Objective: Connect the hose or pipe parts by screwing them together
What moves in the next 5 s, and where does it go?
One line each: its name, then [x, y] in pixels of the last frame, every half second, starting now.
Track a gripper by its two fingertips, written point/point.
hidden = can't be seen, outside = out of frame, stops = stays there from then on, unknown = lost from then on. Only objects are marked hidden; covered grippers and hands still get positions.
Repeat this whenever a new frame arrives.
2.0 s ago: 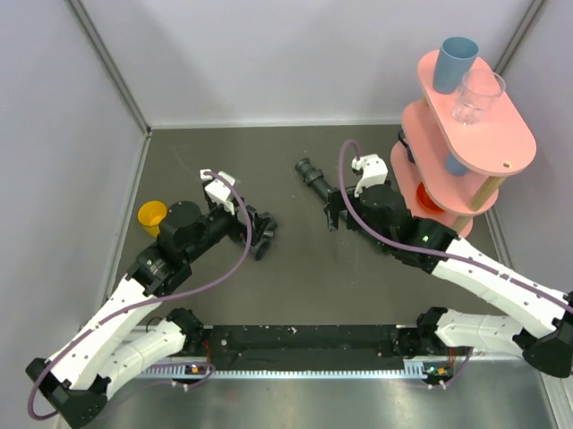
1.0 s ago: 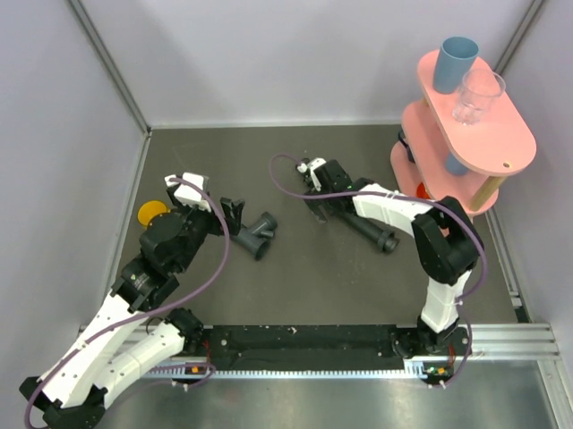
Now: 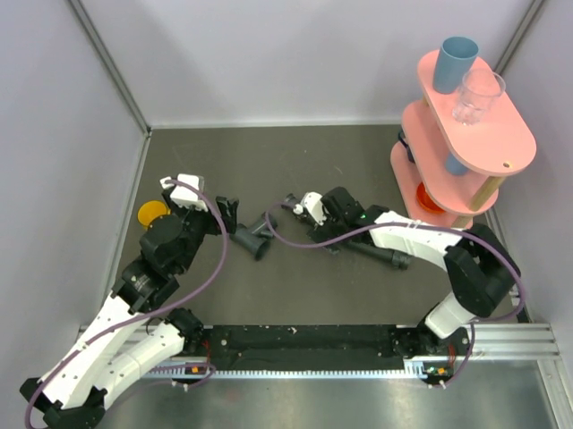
grey corrugated hose: [346, 238] [344, 237] [344, 236] [348, 239] [345, 250] [348, 256] [351, 259] stops
robot's left gripper: [202, 194]/[235, 199] [195, 194]/[229, 197] [197, 194]/[226, 196] [216, 202]/[240, 203] [263, 216]/[272, 217] [282, 223]/[284, 223] [287, 229]/[290, 229] [275, 220]/[296, 229] [285, 228]/[303, 237] [292, 233]/[305, 239] [292, 233]/[304, 238]
robot's right gripper: [328, 244]/[342, 221] [302, 228]/[316, 206] [299, 222]/[308, 209] [305, 220]/[315, 204] [296, 242]/[303, 221] [296, 245]/[302, 223] [291, 246]/[296, 223] [289, 251]/[292, 228] [291, 250]/[294, 227] [292, 250]/[295, 227] [303, 259]/[310, 230]

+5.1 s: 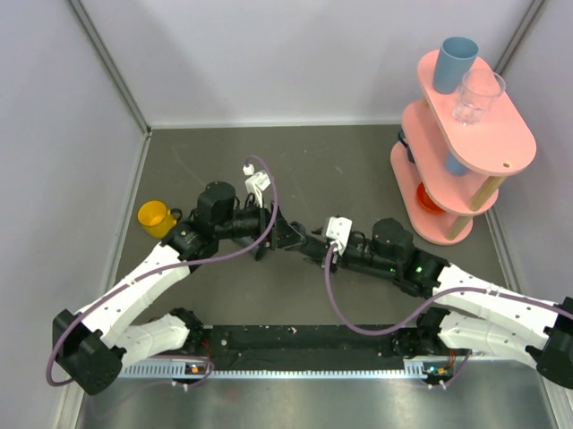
grey corrugated hose: [353, 260] [352, 258] [352, 259] [353, 259] [353, 259] [353, 259] [360, 256] [367, 256] stops
robot's left gripper: [291, 232]/[304, 238] [285, 232]/[299, 237] [286, 240]/[298, 244] [287, 239]/[299, 242] [287, 239]/[299, 242] [288, 237]/[299, 240] [270, 222]/[290, 225] [234, 223]/[253, 213] [229, 246]/[249, 233] [237, 250]/[255, 234] [244, 247]/[256, 236]
robot's right gripper: [305, 257]/[312, 232] [311, 248]/[315, 235] [305, 257]/[314, 225] [291, 258]/[296, 225] [289, 255]/[294, 229] [289, 248]/[294, 230] [298, 239]/[305, 222] [308, 239]/[316, 221] stops

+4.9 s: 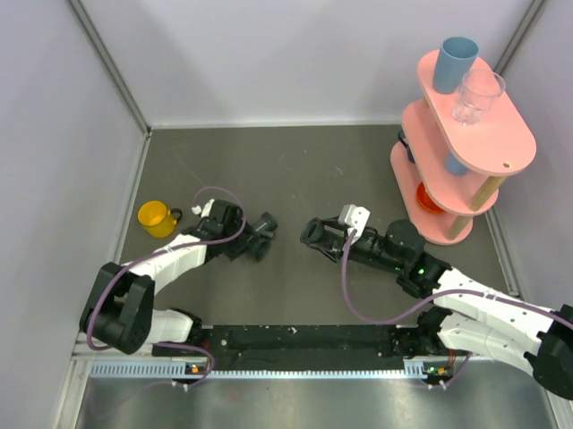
grey corrugated hose: [368, 256] [368, 256] [364, 257] [353, 254] [349, 251] [347, 252] [347, 254] [346, 256] [348, 258] [349, 259] [352, 266]
grey T-shaped pipe fitting: [255, 236] [257, 233] [253, 221] [251, 232] [251, 234] [250, 234] [249, 236] [249, 238] [250, 235] [252, 233] [257, 231]
robot's left gripper: [243, 249]/[256, 236] [245, 239]/[260, 233] [235, 226]/[251, 227] [233, 235]/[249, 235] [234, 239]/[250, 239] [234, 239]/[250, 238] [234, 240]/[249, 240] [237, 240]/[252, 242] [239, 240]/[254, 242] [239, 235]/[253, 239] [247, 224]/[259, 232]
robot's right gripper: [311, 240]/[319, 222] [310, 242]/[317, 223] [305, 249]/[309, 231] [291, 251]/[294, 233] [284, 247]/[287, 229] [282, 246]/[284, 229] [279, 249]/[282, 231] [281, 251]/[284, 232] [283, 252]/[286, 233] [282, 249]/[285, 230] [283, 260]/[285, 242]

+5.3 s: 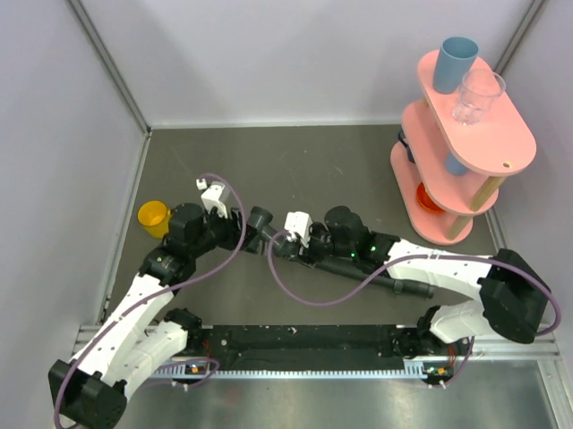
grey T-shaped pipe fitting: [261, 230] [260, 249] [260, 265] [261, 275] [264, 276] [264, 273] [256, 253] [250, 236] [249, 239] [249, 243] [249, 246]
robot's left gripper: [245, 227]/[258, 230] [245, 248]/[257, 245] [244, 263]/[256, 258] [239, 274]/[257, 269] [243, 282]/[262, 282] [248, 279]/[265, 278] [238, 263]/[255, 262] [231, 238]/[248, 237] [232, 249]/[248, 248] [230, 251]/[247, 249] [231, 256]/[247, 255]
robot's right gripper: [288, 255]/[292, 237] [294, 259]/[300, 242] [297, 252]/[304, 235] [300, 247]/[308, 229] [305, 248]/[313, 231] [305, 249]/[313, 231] [303, 257]/[308, 238] [296, 262]/[298, 244] [281, 251]/[283, 233] [279, 252]/[281, 234] [279, 258]/[280, 240]

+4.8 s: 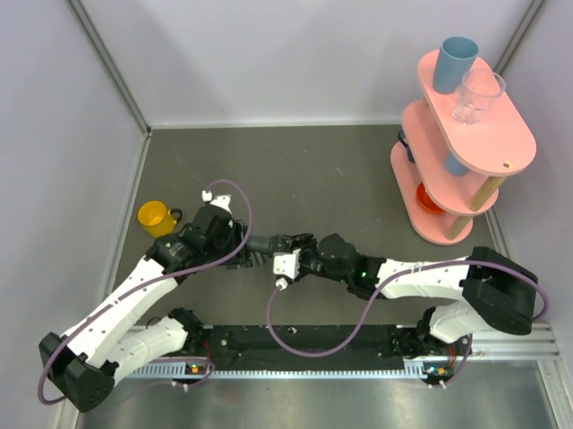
grey corrugated hose: [349, 265] [347, 265] [352, 264] [357, 262] [360, 260] [358, 256] [356, 251] [355, 249] [355, 248] [355, 246] [355, 242]
grey T-shaped pipe fitting: [250, 246] [248, 248] [252, 245] [257, 243] [261, 237] [259, 229] [256, 222] [255, 215] [256, 214] [258, 214] [261, 210]
robot's left gripper: [231, 255]/[248, 254] [231, 258]/[247, 257] [236, 255]/[252, 255] [244, 252]/[258, 252] [250, 244]/[264, 246] [250, 235]/[263, 238] [246, 230]/[259, 234] [243, 219]/[257, 225] [244, 217]/[258, 223] [241, 220]/[261, 228] [239, 225]/[258, 229]
robot's right gripper: [279, 256]/[280, 238] [277, 260]/[279, 241] [281, 258]/[283, 240] [286, 254]/[290, 236] [291, 245]/[295, 229] [290, 233]/[294, 220] [287, 228]/[290, 219] [289, 218]/[289, 214] [291, 216]/[291, 213] [294, 217]/[293, 213] [296, 214]/[295, 209]

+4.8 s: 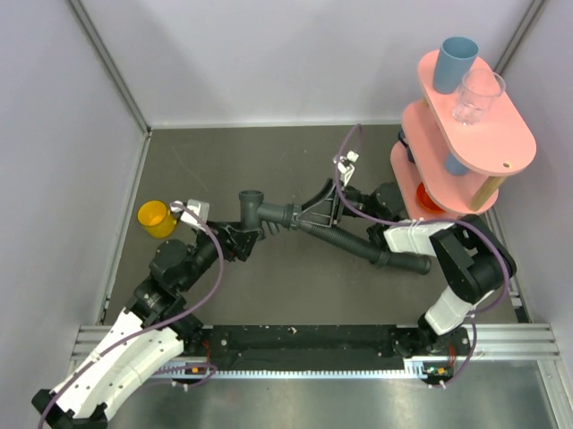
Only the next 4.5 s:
grey corrugated hose: [355, 244] [355, 238] [356, 237] [356, 243] [356, 250] [350, 251] [350, 250] [347, 247] [347, 250] [346, 253]
grey T-shaped pipe fitting: [259, 214] [264, 203] [267, 200] [264, 211] [260, 221] [258, 220] [255, 214] [257, 221] [252, 229] [249, 231]
robot's left gripper: [240, 223]/[260, 229] [231, 226]/[251, 228] [220, 215]/[240, 208] [228, 214]/[246, 208] [241, 223]/[252, 219] [240, 223]/[242, 223] [236, 218]/[239, 218] [239, 224]/[242, 224] [234, 232]/[237, 232] [232, 234]/[234, 233]
robot's right gripper: [296, 215]/[295, 210] [297, 211]/[298, 203] [301, 222]/[305, 205] [295, 233]/[302, 213] [292, 240]/[298, 220] [287, 235]/[292, 218] [283, 226]/[289, 212] [284, 204]/[295, 192] [284, 256]/[292, 224] [278, 262]/[284, 231]

